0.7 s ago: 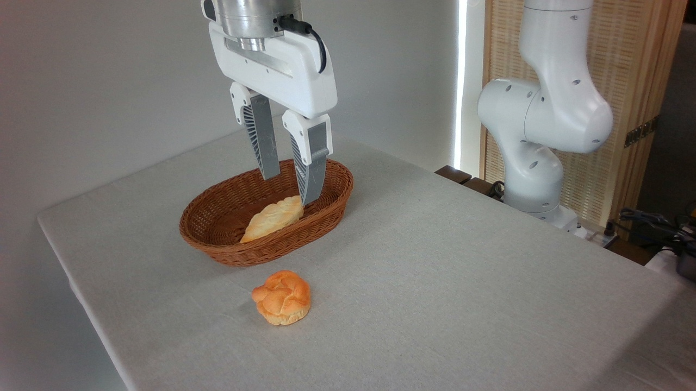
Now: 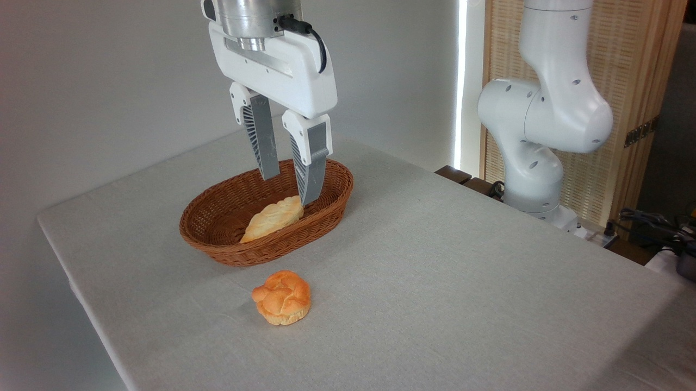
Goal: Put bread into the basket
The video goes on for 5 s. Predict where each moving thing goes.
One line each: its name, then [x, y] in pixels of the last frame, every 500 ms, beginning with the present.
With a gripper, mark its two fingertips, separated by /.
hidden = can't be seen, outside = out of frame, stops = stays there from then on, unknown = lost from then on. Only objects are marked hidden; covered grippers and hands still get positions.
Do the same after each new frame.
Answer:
round orange bread roll: [282, 298] [282, 298] [282, 298] [282, 299] [282, 300] [280, 282] [276, 238] [268, 207] [259, 205] [262, 216] [261, 216]
robot gripper: [272, 177]/[311, 202] [264, 223]/[295, 252] [261, 259]/[285, 290] [267, 276]/[283, 307] [274, 288]/[283, 312] [274, 277]/[281, 291] [269, 230]/[278, 242] [258, 199]/[270, 209] [243, 194]/[263, 206] [233, 193]/[266, 211] [233, 178]/[270, 202]

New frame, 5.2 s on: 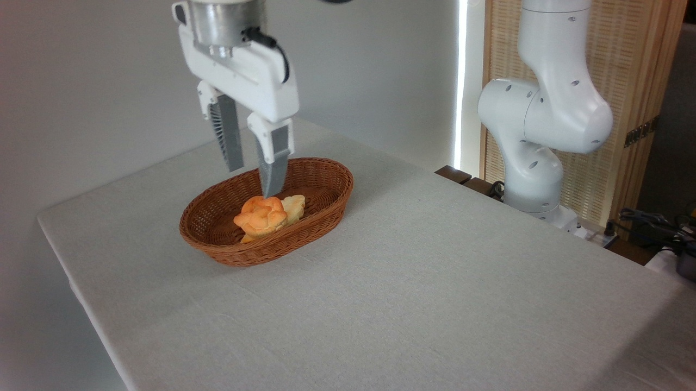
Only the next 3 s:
robot gripper: [236, 169]/[273, 195] [251, 177]/[289, 200] [255, 181]/[294, 204] stops

